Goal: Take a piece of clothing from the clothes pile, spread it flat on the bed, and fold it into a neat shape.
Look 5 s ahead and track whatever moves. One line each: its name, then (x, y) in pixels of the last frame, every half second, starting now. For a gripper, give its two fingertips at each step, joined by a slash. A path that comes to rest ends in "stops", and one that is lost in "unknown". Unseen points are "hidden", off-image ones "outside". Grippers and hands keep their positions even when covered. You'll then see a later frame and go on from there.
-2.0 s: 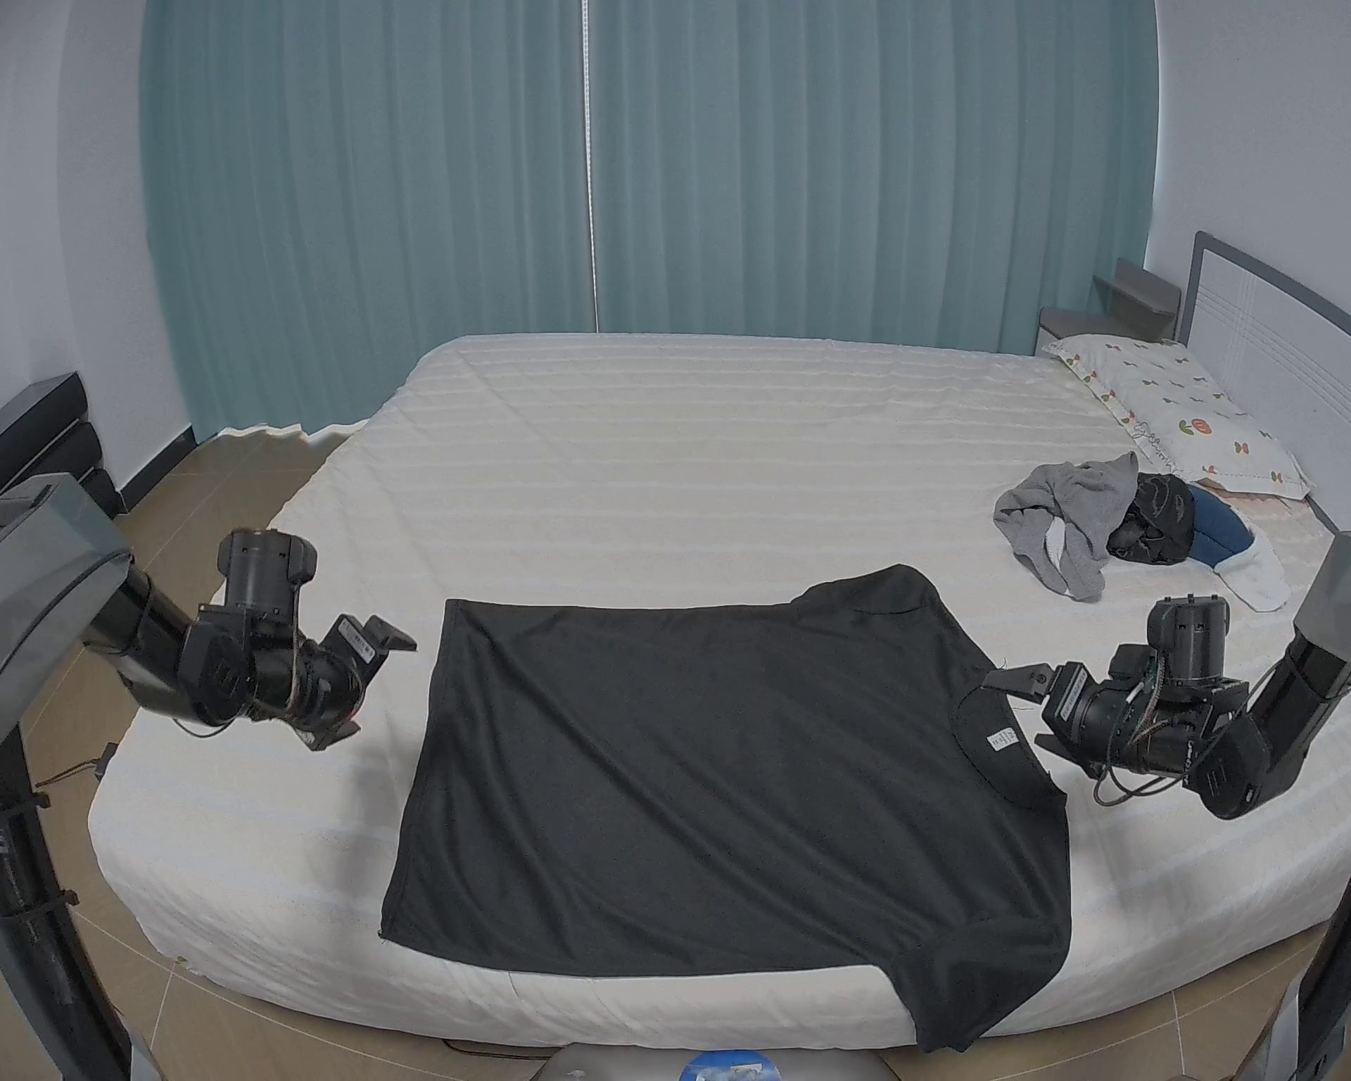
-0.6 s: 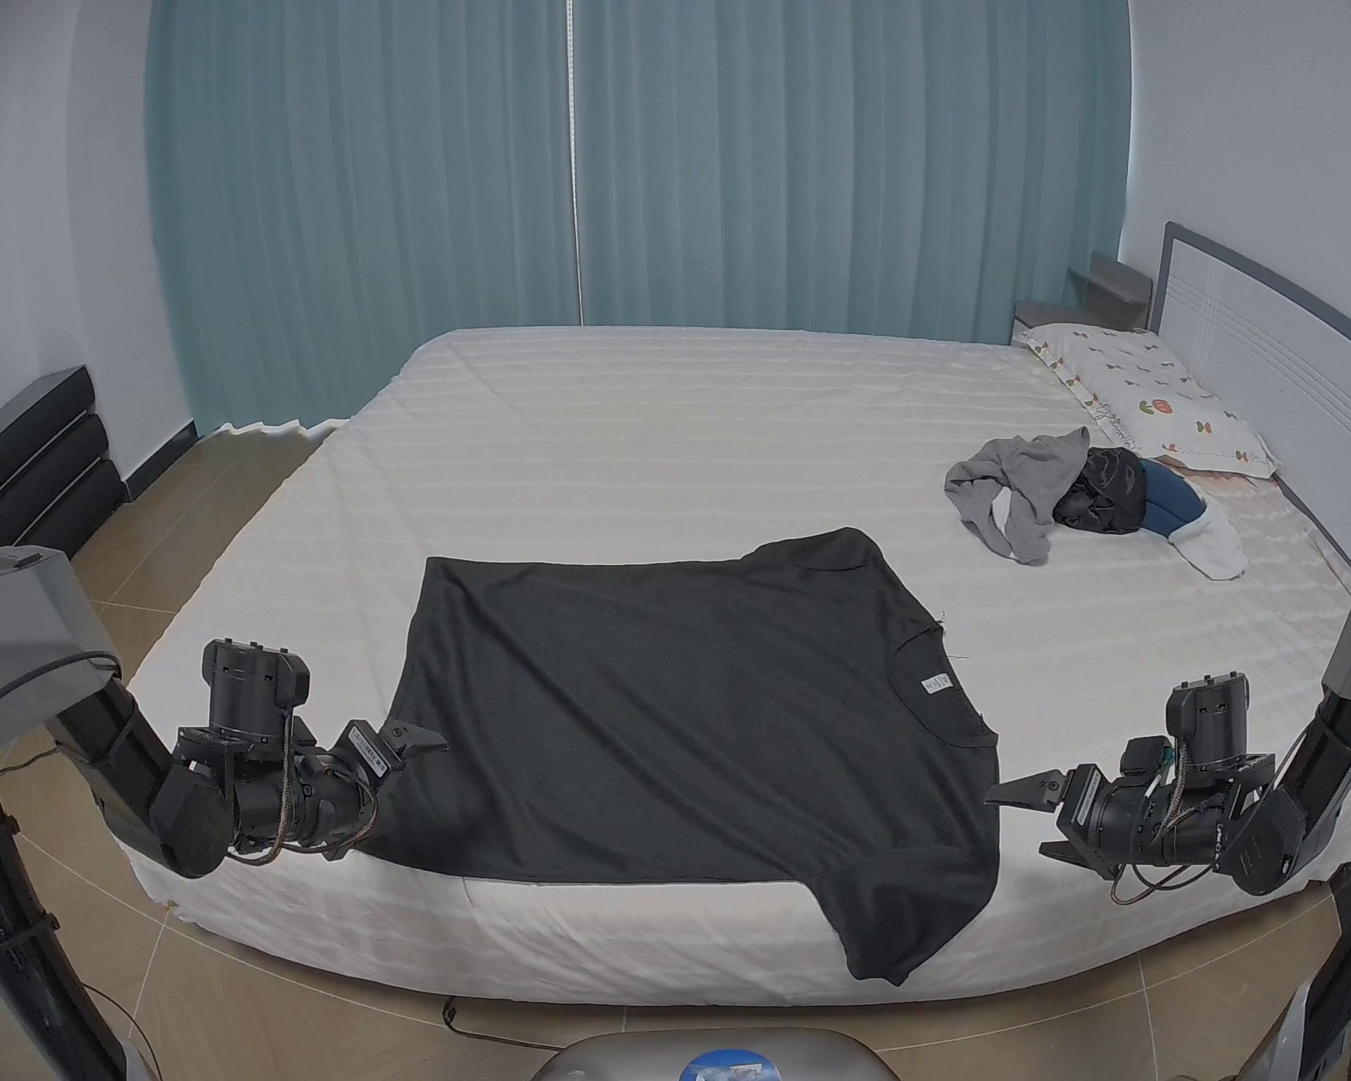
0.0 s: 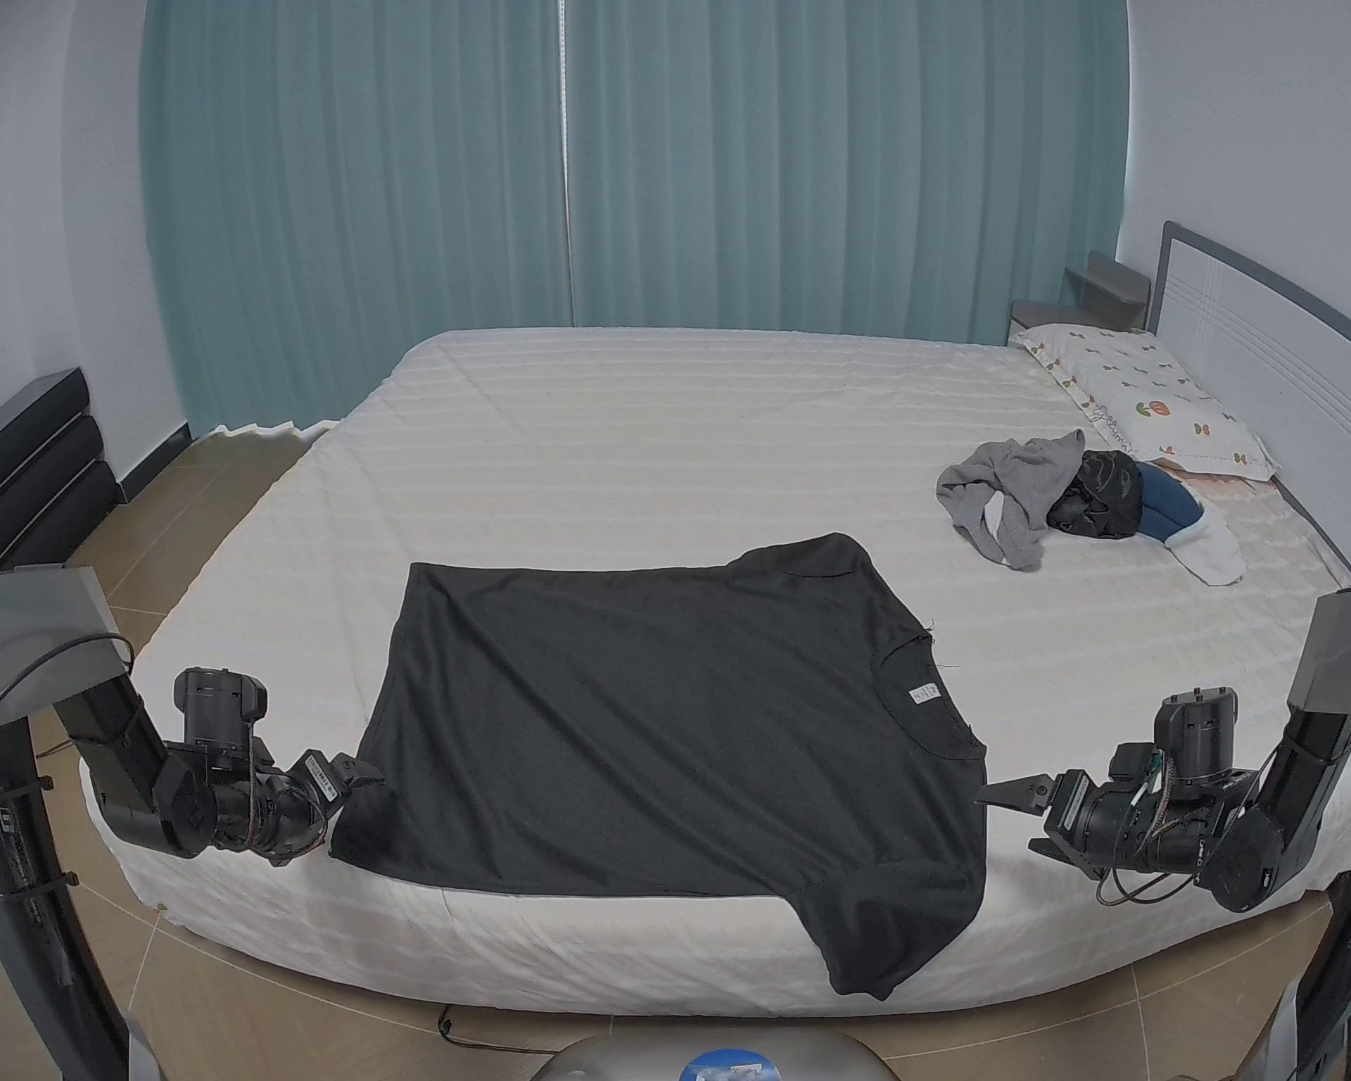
robot's left gripper: (323, 839)/(380, 782) (331, 847)/(390, 793) (348, 836)/(352, 833) (338, 826)/(341, 823) (333, 813)/(336, 809) stops
robot's right gripper: (984, 783)/(1033, 831) (980, 800)/(1030, 847) (986, 800)/(1034, 848) (969, 800)/(1020, 845) (960, 778)/(998, 814) (979, 757)/(982, 760) (964, 747)/(999, 780) (960, 761)/(979, 777) (975, 723)/(978, 725) (961, 677)/(966, 681) (944, 681)/(998, 729)

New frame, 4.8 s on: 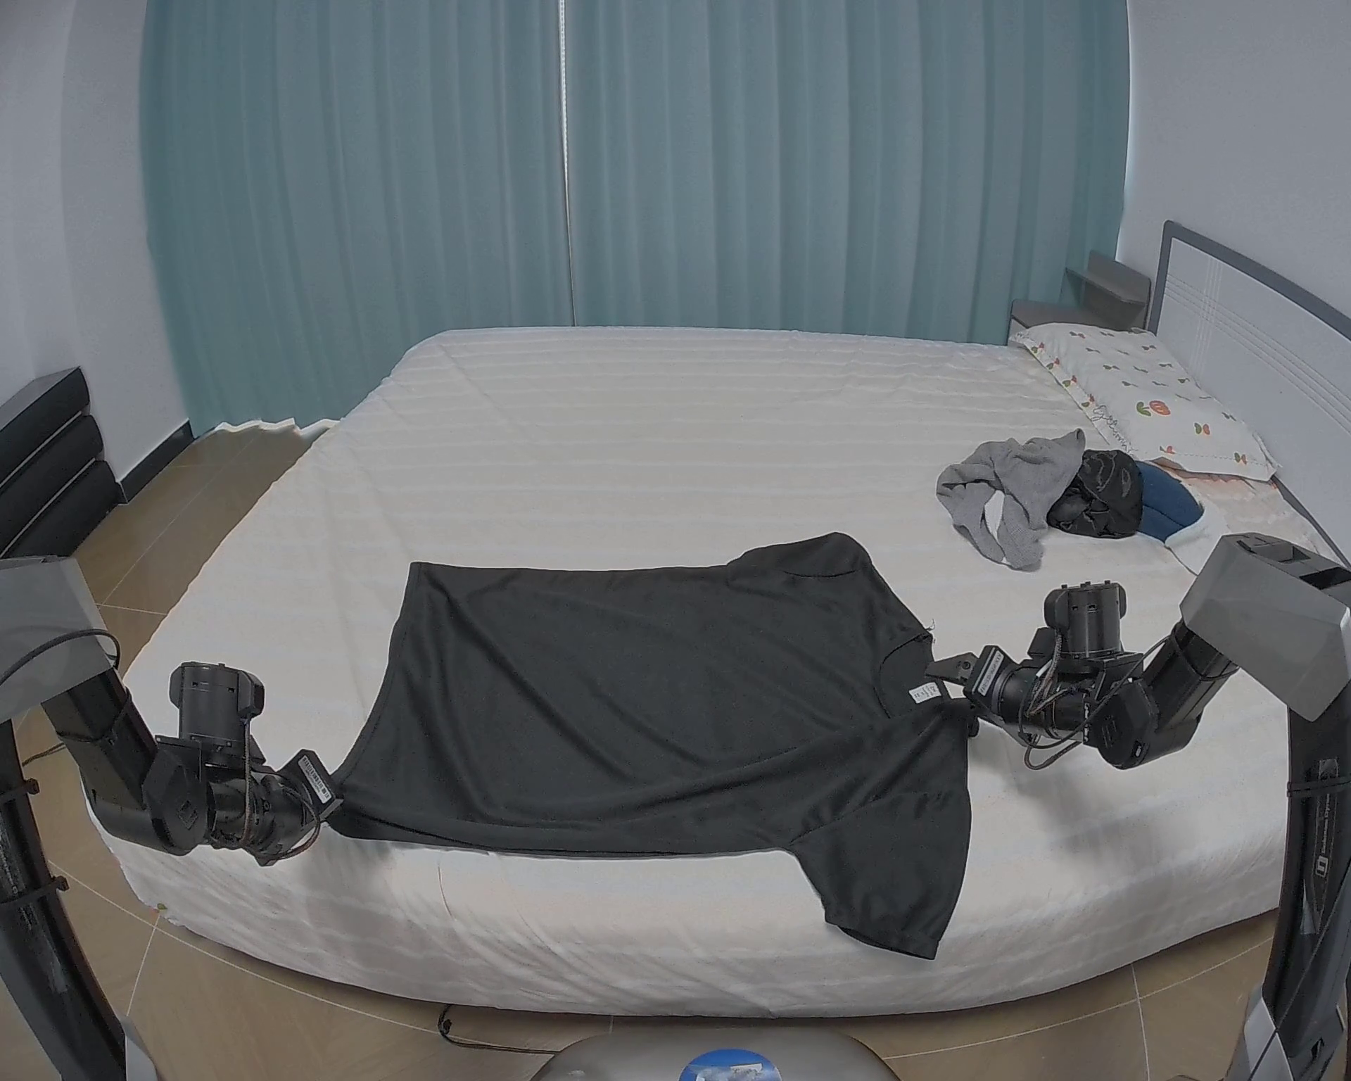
black T-shirt: (667, 722) (667, 722) (667, 722) (667, 722) (668, 723) (672, 729) (673, 737) (673, 756) (669, 779) (664, 797) (668, 773)
robot's left gripper: (333, 812)/(336, 809) (332, 812)/(336, 809) (333, 813)/(336, 810) (333, 813)/(336, 810) (332, 814)/(336, 810) (322, 812)/(325, 809) (311, 827)/(315, 825) (296, 857)/(301, 856) (284, 900)/(289, 900) (275, 926)/(280, 926) (268, 837)/(272, 836)
robot's right gripper: (936, 659)/(987, 704) (947, 738)/(997, 782) (924, 827)/(975, 854) (912, 825)/(950, 843) (951, 837)/(954, 838) (990, 864)/(992, 866) (1000, 882)/(1002, 884) (1005, 917)/(1007, 918) (1015, 936)/(1018, 936) (1029, 944)/(1032, 944) (1034, 892)/(1037, 892)

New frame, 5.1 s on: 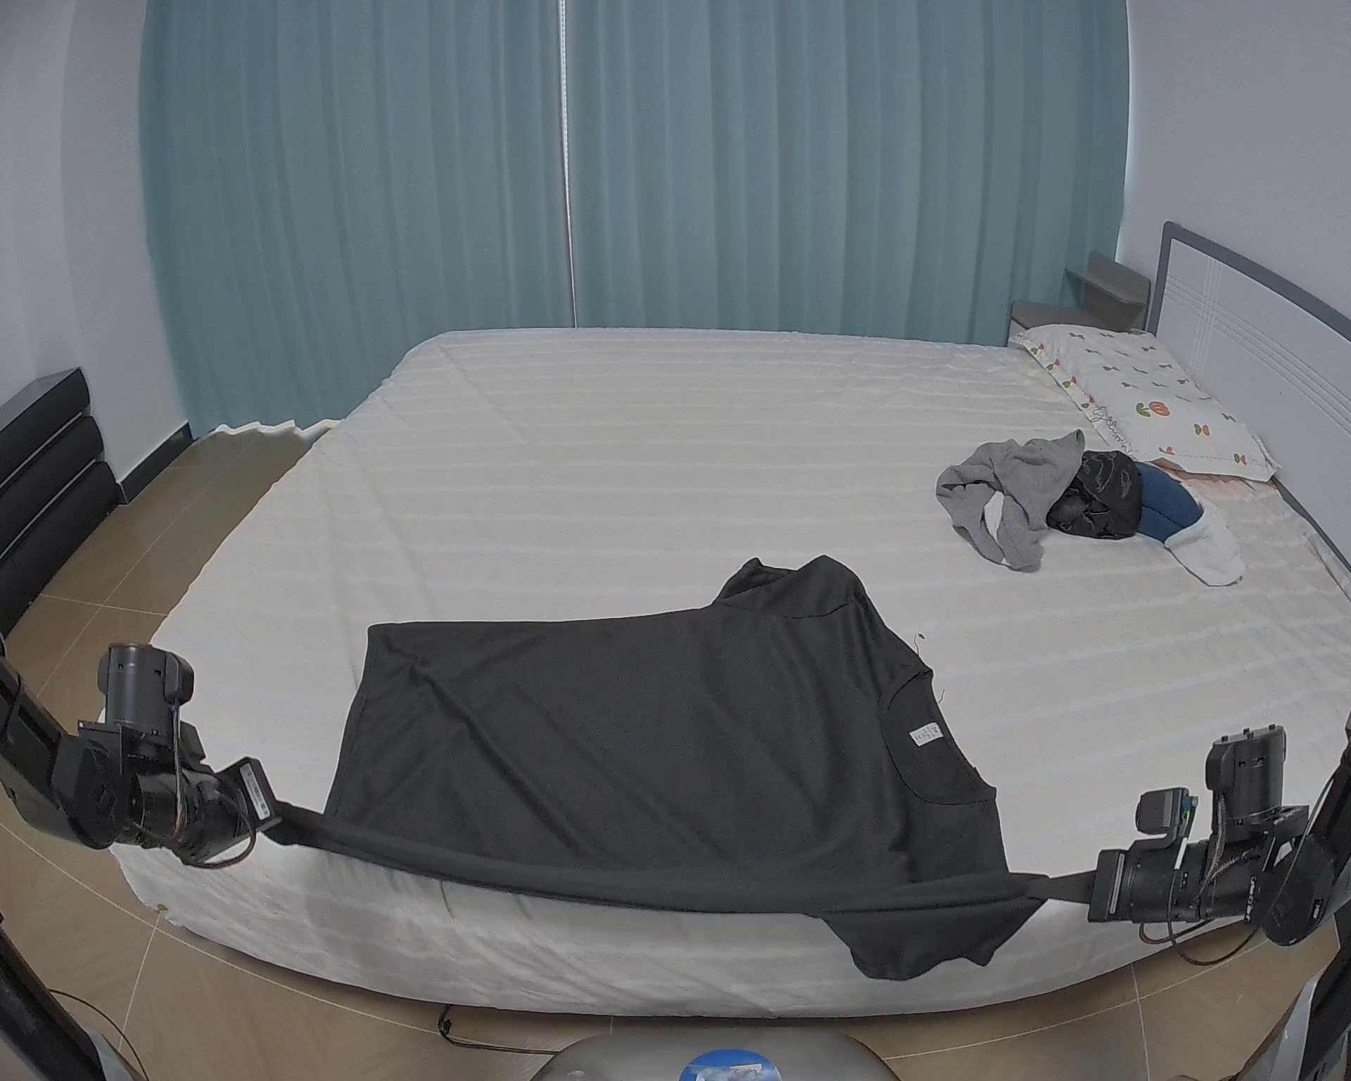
robot's left gripper: (267, 805)/(271, 803) (280, 789)/(284, 786) (288, 795)/(292, 792) (310, 782)/(314, 779) (332, 770)/(335, 768) (307, 789)/(372, 733) (306, 779)/(364, 714) (308, 806)/(370, 740) (356, 856)/(426, 797) (356, 858)/(427, 802) (330, 771)/(375, 692)
robot's right gripper: (1034, 866)/(1036, 866) (1023, 800)/(1026, 801) (1003, 763)/(1006, 764) (989, 748)/(992, 750) (976, 743)/(979, 745) (955, 698)/(996, 747) (986, 689)/(1005, 758) (989, 706)/(1006, 776) (985, 719)/(1003, 788) stops

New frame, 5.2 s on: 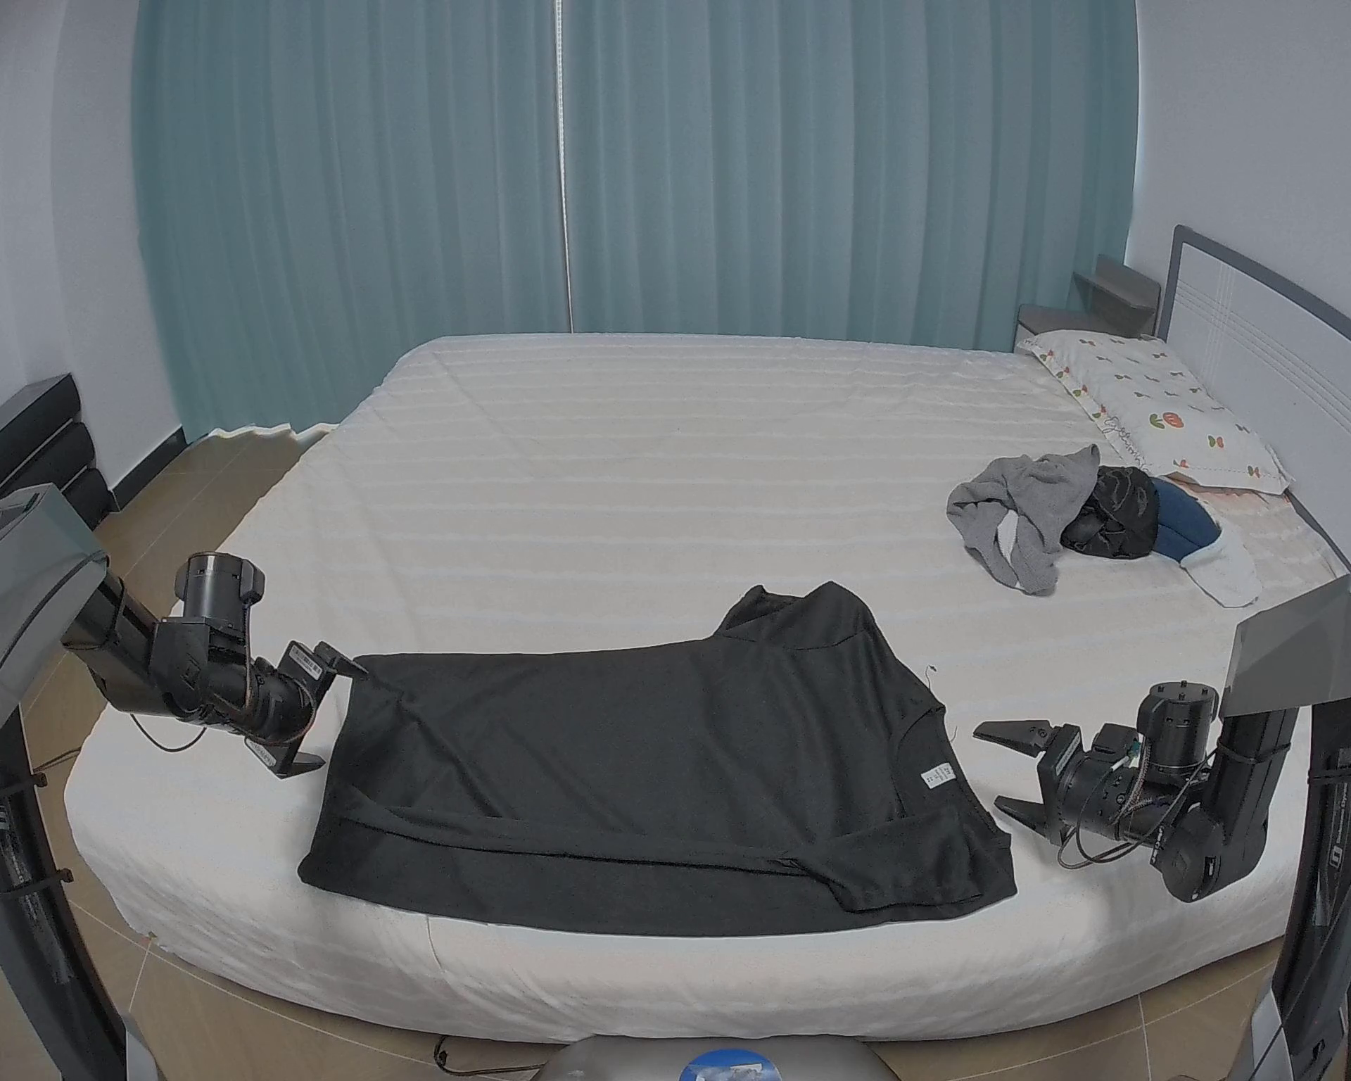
robot's left gripper: (319, 758)/(360, 678) (319, 812)/(378, 753) (342, 791)/(366, 767) (341, 774)/(344, 770) (314, 757)/(317, 753) stops
robot's right gripper: (983, 722)/(1001, 790) (983, 723)/(1001, 791) (982, 723)/(1001, 791) (972, 720)/(998, 781) (932, 731)/(971, 779) (912, 745)/(959, 783) (911, 771)/(952, 798) (939, 792)/(941, 793) (952, 774)/(962, 780) (929, 780)/(957, 795) (945, 793)/(948, 794)

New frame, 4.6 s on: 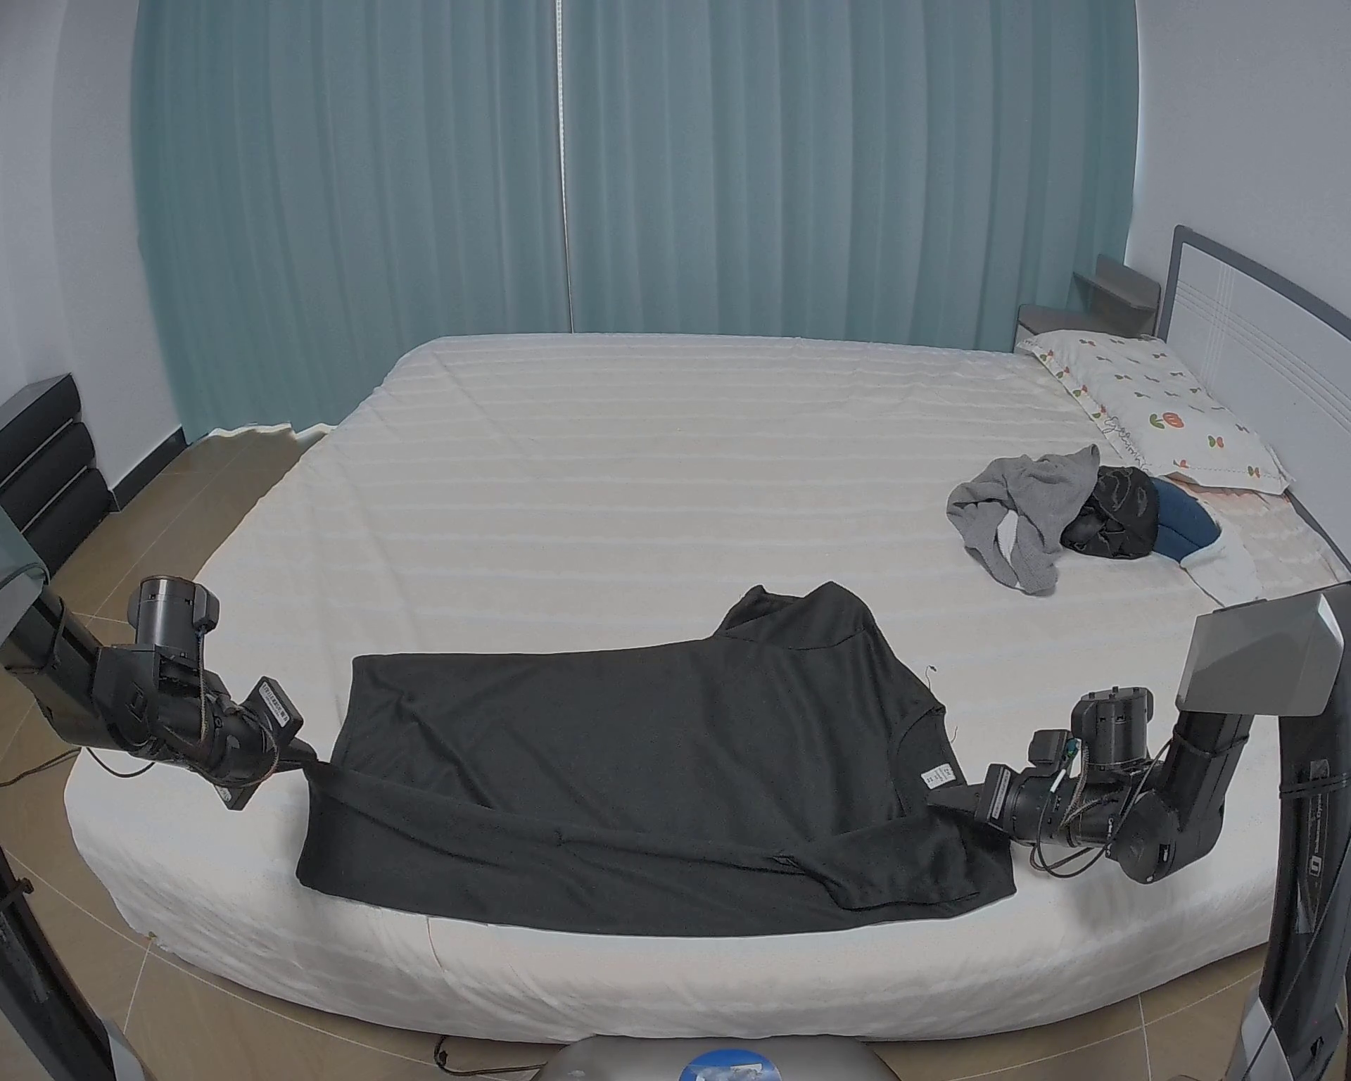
robot's left gripper: (310, 760)/(313, 756) (310, 759)/(313, 755) (299, 779)/(302, 775) (268, 808)/(271, 805) (254, 832)/(257, 828) (246, 848)/(250, 844) (252, 842)/(255, 839) (277, 818)/(281, 815) (302, 803)/(305, 800) (302, 823)/(338, 792) (273, 817)/(334, 755)
robot's right gripper: (938, 790)/(949, 795) (948, 788)/(950, 789) (978, 755)/(981, 756) (1013, 750)/(1015, 751) (1031, 776)/(1033, 777) (1043, 795)/(1046, 796) (1034, 790)/(1037, 791) (996, 762)/(998, 763) (973, 759)/(975, 760) (960, 760)/(969, 765) (965, 719)/(1007, 760)

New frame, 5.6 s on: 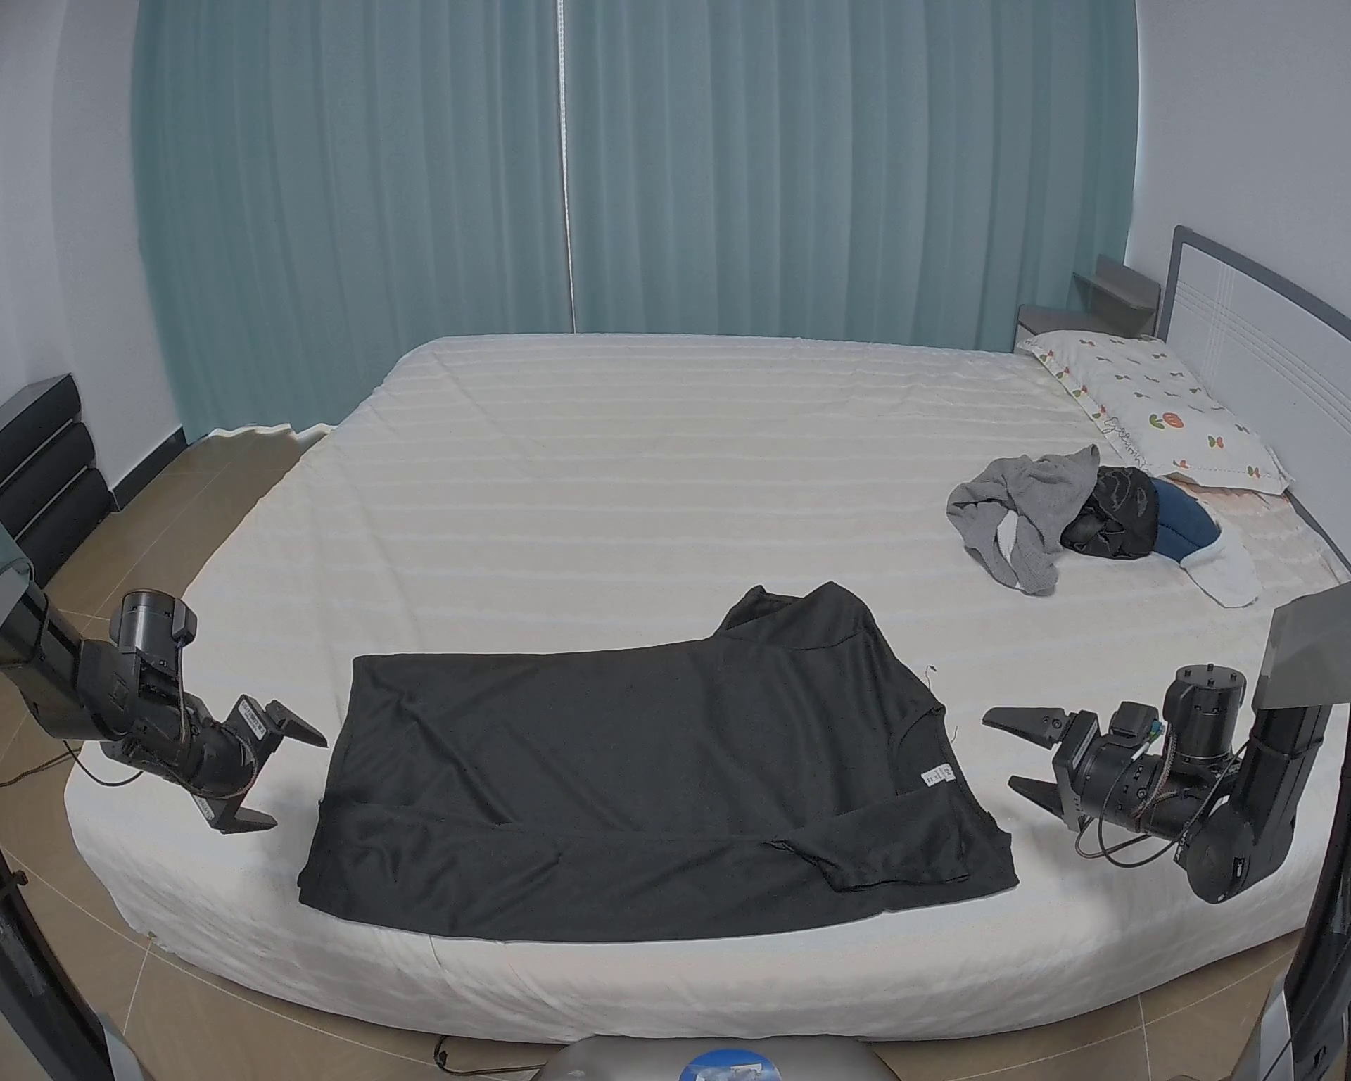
black T-shirt: (656, 788) (656, 792) (660, 810) (674, 820) (690, 824) stops
robot's left gripper: (276, 825)/(324, 749) (278, 832)/(326, 755) (279, 833)/(325, 753) (280, 829)/(325, 749) (316, 758)/(365, 681) (377, 681)/(429, 625) (373, 692)/(423, 643) (383, 690)/(407, 666) (379, 667)/(382, 663) stops
robot's right gripper: (991, 711)/(1014, 774) (986, 727)/(1011, 790) (986, 730)/(1010, 793) (985, 729)/(1009, 792) (985, 733)/(1009, 795) (978, 747)/(1002, 809) (975, 756)/(999, 817) (975, 757)/(999, 818) (963, 734)/(988, 794) (927, 627)/(965, 684) (883, 603)/(938, 636)

